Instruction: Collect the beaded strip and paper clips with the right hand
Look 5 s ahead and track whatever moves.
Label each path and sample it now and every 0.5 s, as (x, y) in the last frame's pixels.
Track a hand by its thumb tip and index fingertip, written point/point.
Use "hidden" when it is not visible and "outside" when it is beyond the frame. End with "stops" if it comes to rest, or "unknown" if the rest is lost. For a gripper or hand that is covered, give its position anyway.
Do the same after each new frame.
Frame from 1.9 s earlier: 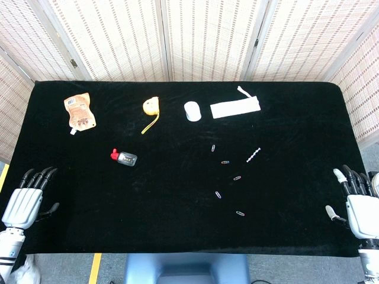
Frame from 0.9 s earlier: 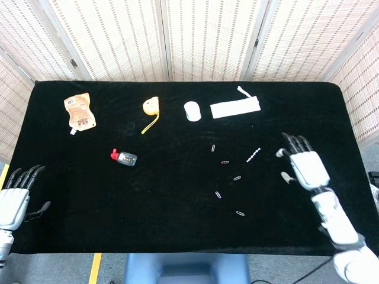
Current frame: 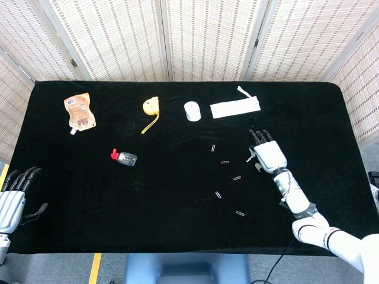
silver beaded strip: (253, 155) (253, 155) (253, 155) (252, 156) (252, 155) (252, 153) (251, 151) (250, 149) (236, 151) (219, 149) (215, 150)
left robot hand: (47, 204)/(41, 168) (46, 204)/(40, 168) (45, 204)/(39, 169) (45, 204)/(38, 169) (45, 204)/(39, 169) (46, 204)/(40, 168) (46, 204)/(40, 168) (47, 204)/(41, 168) (39, 203)/(30, 167) (31, 205)/(18, 169) (28, 207)/(15, 170)
right robot hand: (256, 164)/(252, 156) (252, 162)/(250, 157) (250, 162)/(248, 157) (249, 161)/(247, 157) (249, 160)/(248, 156) (250, 157)/(248, 154) (250, 155)/(248, 151) (249, 153)/(248, 149) (234, 154)/(233, 151) (219, 153)/(217, 149) (215, 154)/(214, 150)

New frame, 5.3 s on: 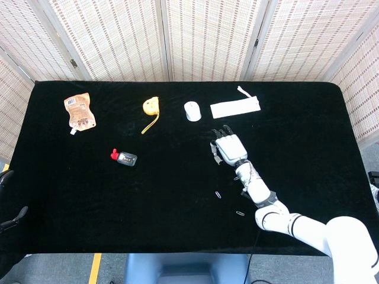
silver beaded strip: (215, 151) (225, 160) (227, 163) (228, 166) (234, 175) (237, 180) (238, 180) (240, 178) (268, 174) (299, 184) (300, 195)
small paper clip: (213, 149) (222, 159) (225, 161) (224, 163) (230, 172) (233, 177) (234, 176) (236, 175) (264, 169) (296, 178) (301, 188)
multicoloured paper clip: hidden (225, 162) (225, 162) (225, 163) (231, 172) (234, 177) (235, 176) (237, 174) (264, 168) (296, 178) (303, 188)
small paper clip: (237, 178) (237, 178) (237, 178) (237, 178) (236, 178) (235, 178) (236, 177) (237, 176) (265, 170) (296, 180) (302, 189)
left robot hand: (27, 207)/(14, 171) (30, 205)/(17, 170) (31, 206)/(19, 170) (31, 206)/(19, 170) (33, 205)/(21, 170) (34, 205)/(23, 170) (34, 205)/(23, 170) (34, 205)/(24, 170) (36, 205)/(26, 170) (42, 204)/(33, 169) (43, 204)/(35, 169)
right robot hand: (215, 155)/(213, 151) (225, 164)/(223, 160) (228, 167)/(227, 163) (228, 170)/(227, 166) (235, 180)/(233, 175) (239, 185)/(237, 180) (240, 185)/(238, 180) (242, 183)/(240, 179) (269, 179)/(268, 175) (299, 190)/(300, 185) (305, 196)/(305, 175)

